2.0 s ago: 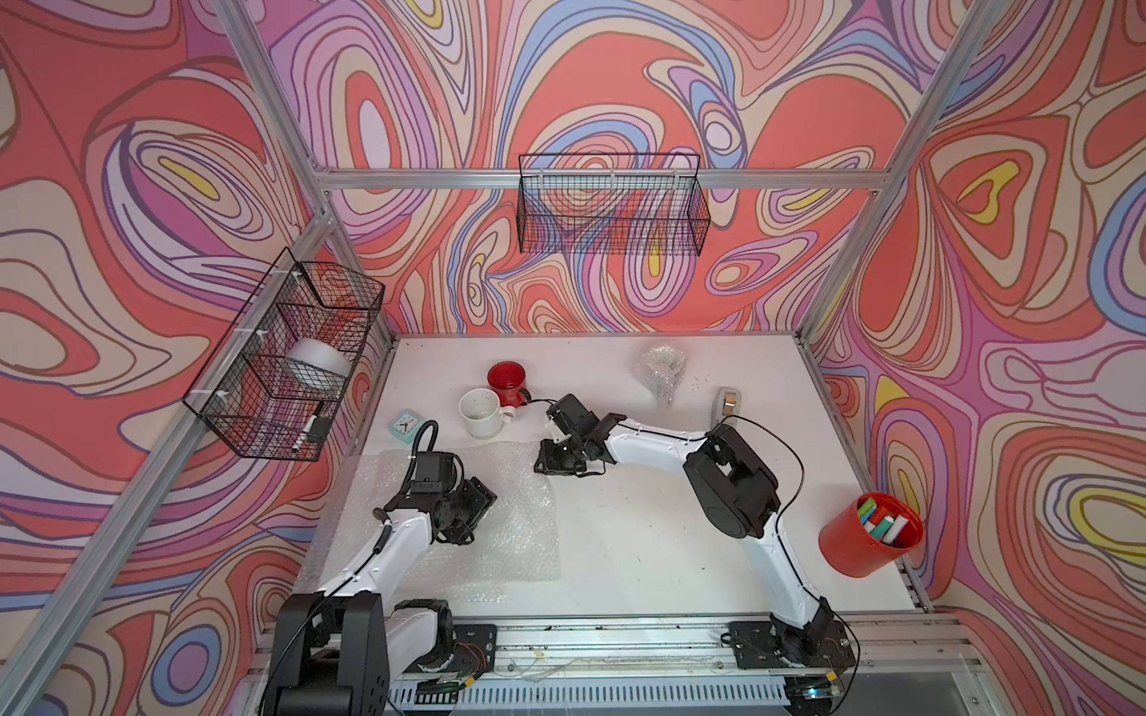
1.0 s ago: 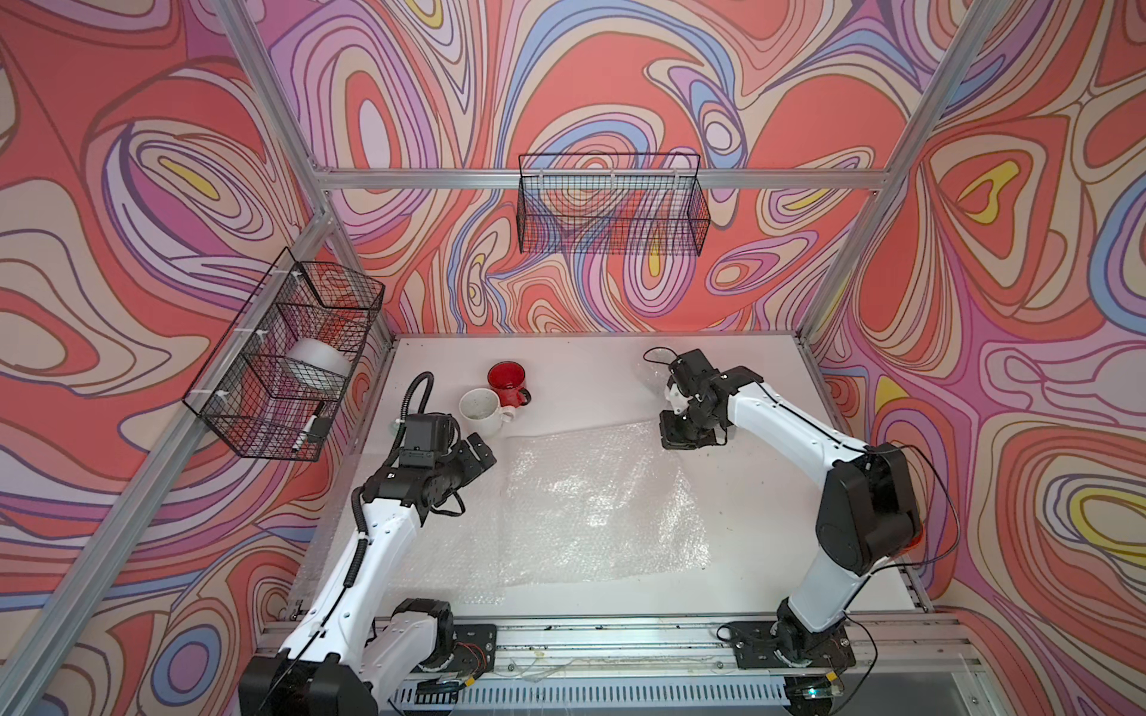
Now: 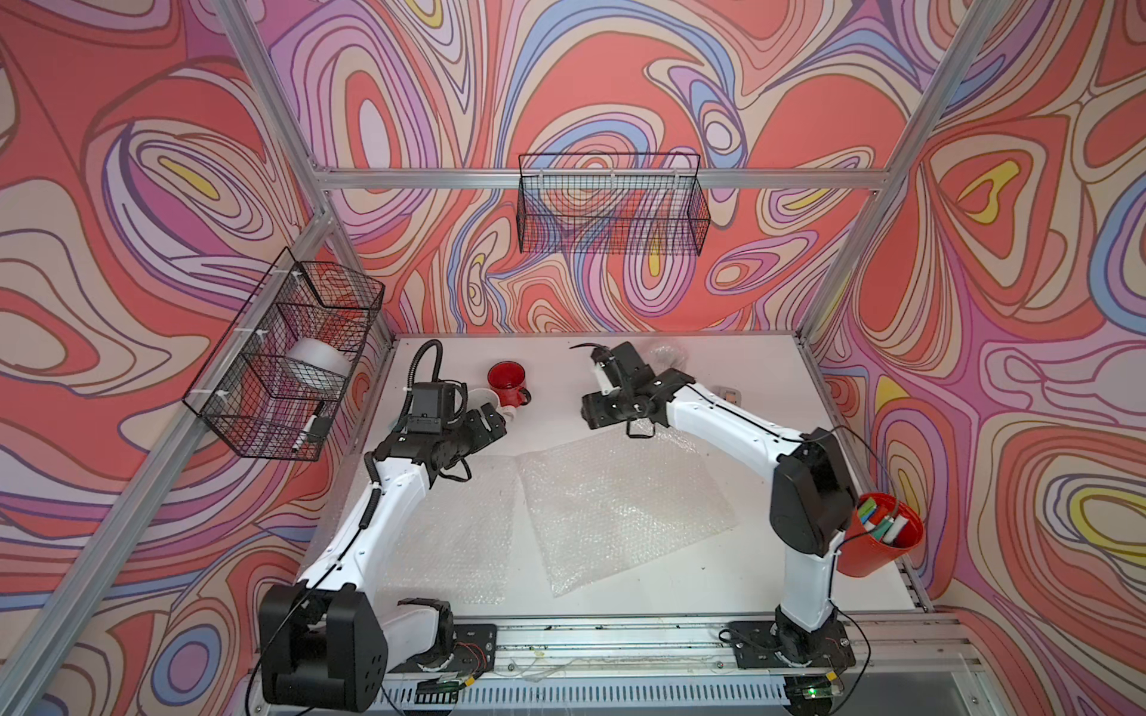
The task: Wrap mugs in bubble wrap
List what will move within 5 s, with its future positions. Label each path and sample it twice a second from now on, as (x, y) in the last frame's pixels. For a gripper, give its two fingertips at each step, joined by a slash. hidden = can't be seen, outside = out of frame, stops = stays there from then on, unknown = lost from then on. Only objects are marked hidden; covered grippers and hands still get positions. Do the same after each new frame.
red mug: (508, 383) (508, 383) (508, 383) (510, 382) (531, 375) (582, 377) (623, 398) (627, 431) (620, 460) (616, 465) (607, 471)
robot's left gripper: (468, 443)/(504, 420) (486, 450)/(518, 433) (478, 460)/(510, 443) (478, 462)/(509, 445) (490, 466)/(521, 451) (544, 490)/(557, 487) (543, 481)/(552, 479) (546, 455)/(554, 454) (552, 438)/(559, 437) (554, 418)/(563, 416) (548, 426)/(558, 424)
robot's right gripper: (583, 413)/(609, 407) (537, 407)/(557, 400) (519, 399)/(533, 393) (516, 397)/(525, 393) (530, 396)/(535, 394) (593, 380)/(599, 378) (638, 419)/(644, 418) (640, 455)/(647, 453) (628, 487)/(634, 485) (623, 488)/(629, 487) (614, 493)/(621, 491)

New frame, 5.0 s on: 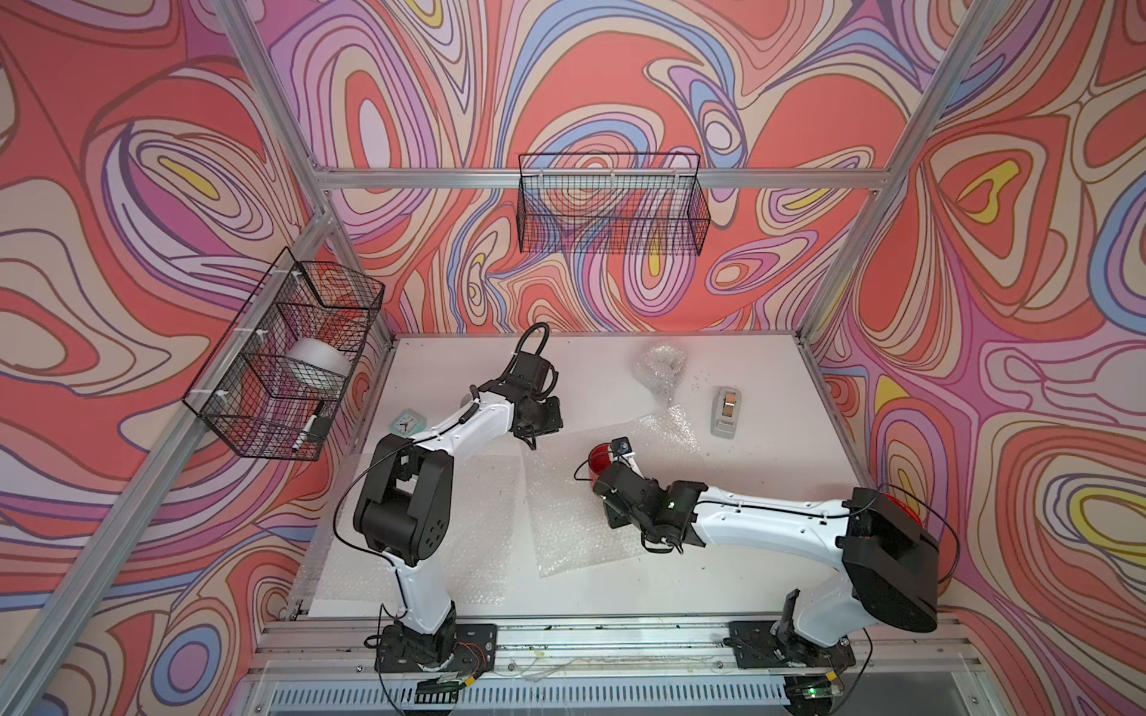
clear bubble wrap sheet: (623, 490) (623, 490) (623, 490) (623, 490) (619, 490) (615, 490) (614, 490) (599, 488) (587, 489) stops
robot's left gripper: (549, 426)/(558, 423) (545, 431)/(555, 429) (552, 490)/(563, 488) (545, 498)/(556, 496) (539, 488)/(550, 486) (540, 488)/(550, 486) (538, 479)/(555, 475) (539, 473)/(577, 467) (558, 480)/(593, 479) (566, 481)/(600, 482) (570, 473)/(604, 472)
robot's right gripper: (614, 493)/(621, 491) (614, 498)/(623, 496) (635, 472)/(659, 472) (706, 491)/(734, 505) (711, 521)/(736, 534) (708, 528)/(726, 538) (707, 526)/(708, 527) (648, 468)/(648, 468) (613, 450)/(614, 450) (606, 453)/(606, 453) (603, 452)/(604, 453)

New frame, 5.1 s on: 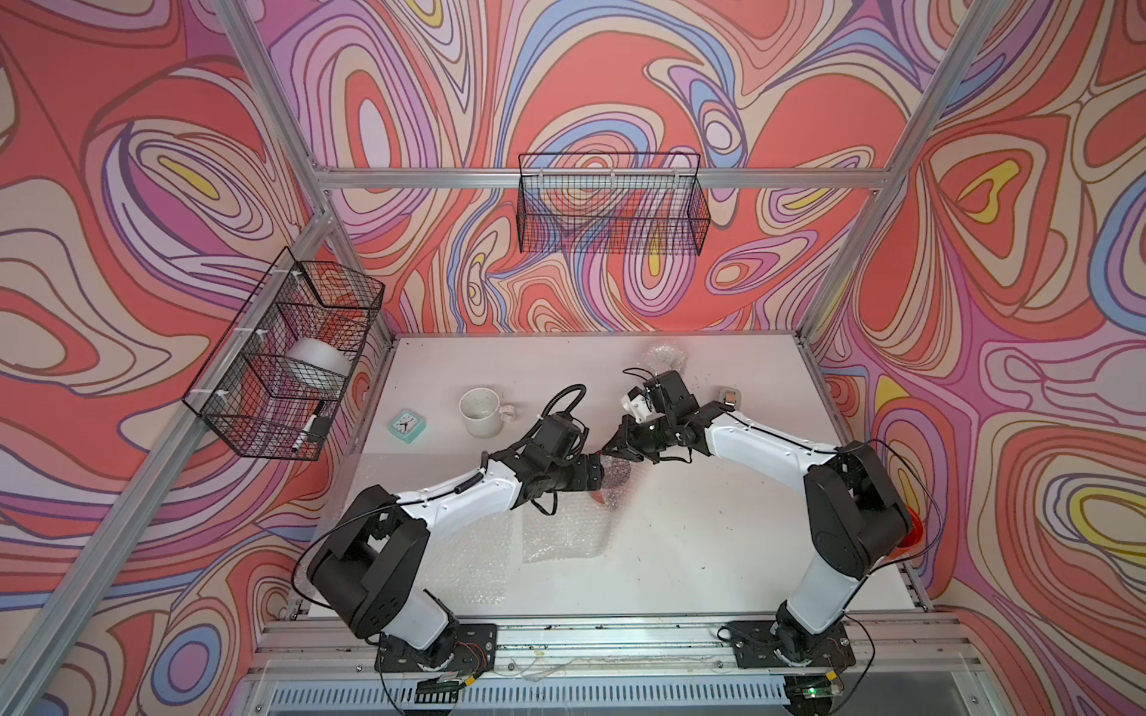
robot's right gripper: (602, 451)/(604, 452) (619, 449)/(641, 453) (614, 475)/(647, 475) (610, 471)/(642, 472) (655, 415)/(688, 429) (648, 404)/(677, 416) (657, 407)/(670, 412) (667, 409)/(668, 409) (653, 406)/(653, 406) (623, 414)/(624, 414) (606, 459)/(607, 459)

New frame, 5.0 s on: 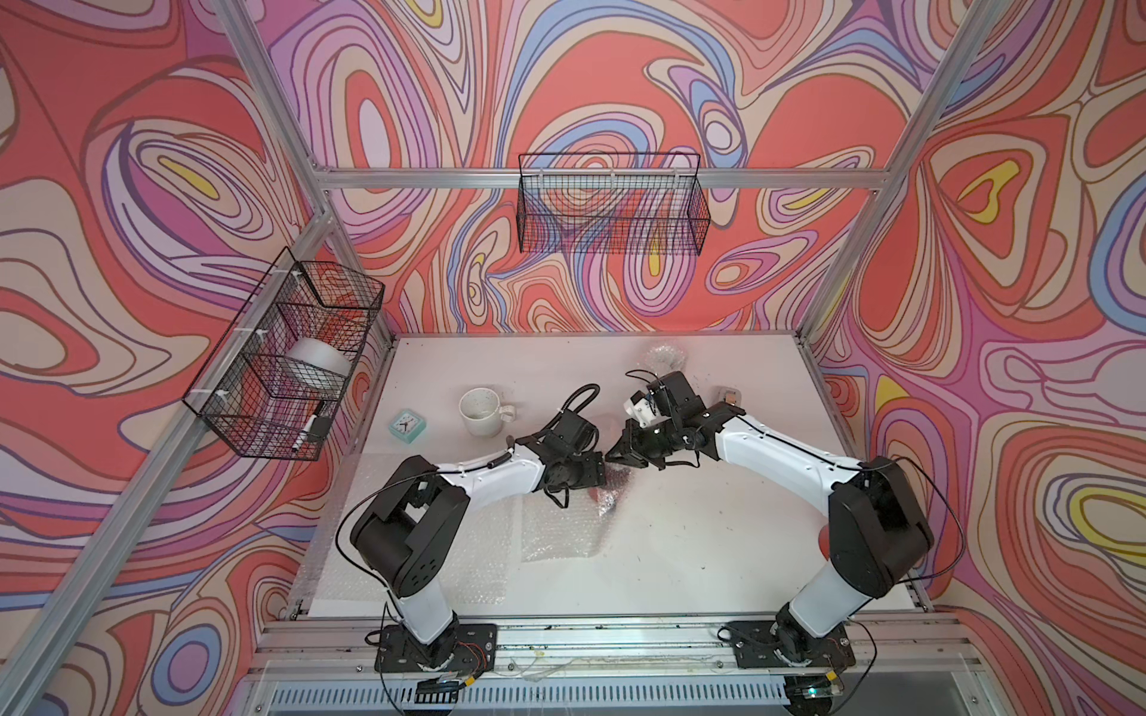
robot's left gripper: (573, 479)/(604, 474) (574, 471)/(594, 468) (575, 460)/(605, 455) (578, 465)/(606, 460) (578, 466)/(607, 461) (578, 467)/(606, 462) (547, 460)/(579, 453) (545, 437)/(567, 433) (548, 428)/(562, 428) (548, 433)/(561, 433) (563, 435)/(563, 435)
robot's right gripper: (606, 459)/(607, 459) (605, 472)/(606, 472) (603, 479)/(603, 479) (601, 477)/(605, 478) (614, 449)/(633, 452) (617, 468)/(642, 468) (632, 470)/(647, 469) (644, 476)/(659, 474) stops

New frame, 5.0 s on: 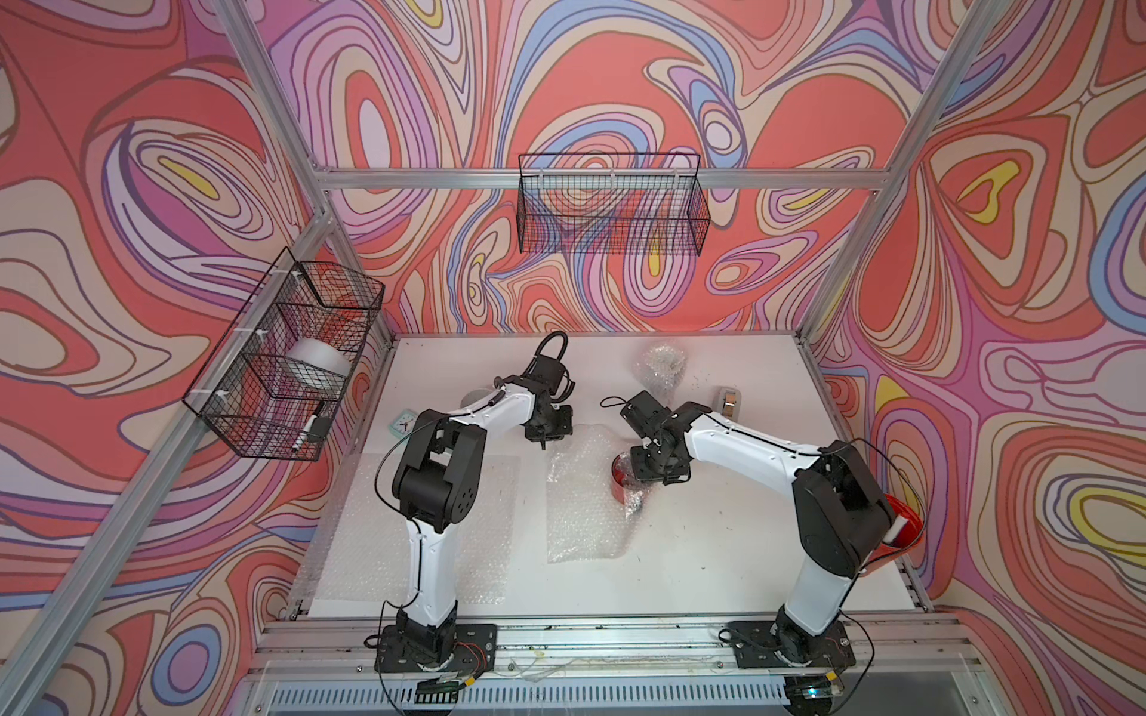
clear bubble wrap sheet: (593, 490) (595, 492) (600, 501) (599, 507) (596, 514) stops
robot's left gripper: (563, 435)/(563, 435) (578, 425)/(578, 425) (609, 437)/(609, 437) (617, 443)/(617, 443) (629, 466)/(629, 466) (628, 481)/(628, 481) (626, 487)/(626, 487) (628, 485)/(628, 485) (622, 485)/(624, 485) (616, 474)/(626, 473) (578, 476)/(610, 473)
robot's right gripper: (643, 476)/(657, 475) (640, 475)/(654, 474) (628, 474)/(649, 474) (634, 466)/(651, 467) (629, 472)/(642, 475) (635, 457)/(655, 461) (624, 462)/(652, 468) (620, 468)/(646, 473) stops

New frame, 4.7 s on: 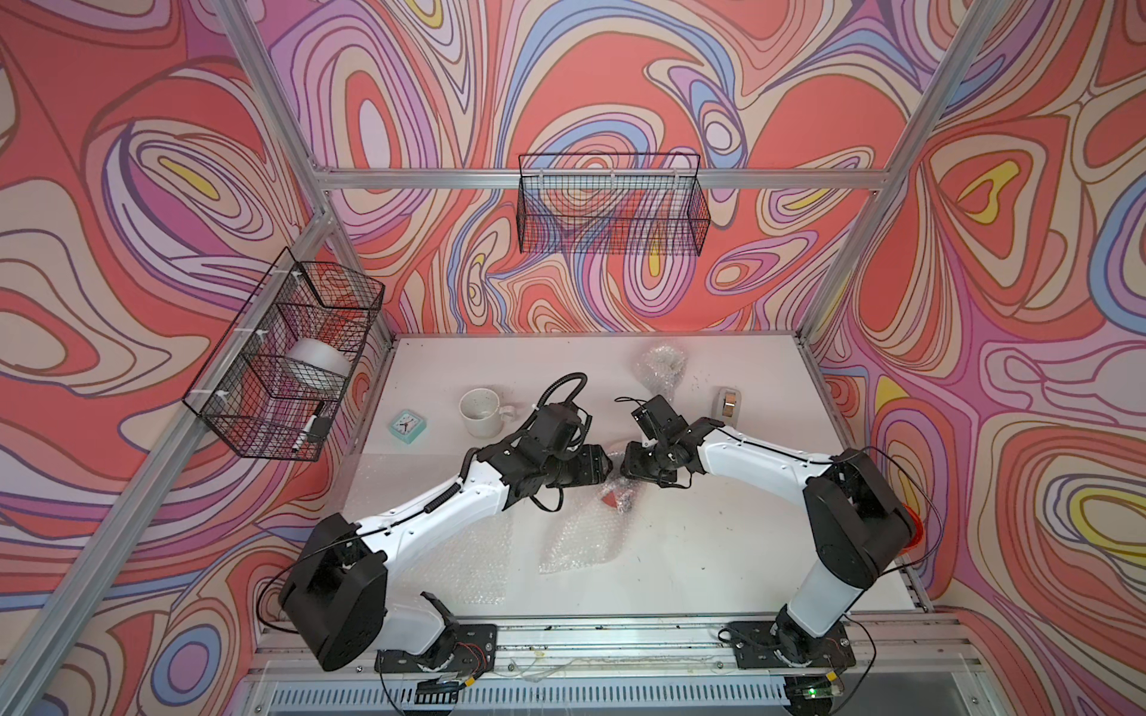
clear bubble wrap sheet: (591, 510) (589, 510) (589, 510) (590, 509) (596, 501) (596, 501) (596, 501) (597, 501) (604, 500) (614, 492) (621, 483)
robot's left gripper: (588, 470)/(613, 467) (577, 484)/(609, 481) (579, 486)/(611, 483) (580, 485)/(611, 483) (530, 497)/(560, 489) (536, 517)/(564, 511) (539, 536)/(567, 532) (544, 544)/(563, 541) (552, 541)/(552, 541) (572, 503)/(572, 503) (611, 467)/(611, 467)

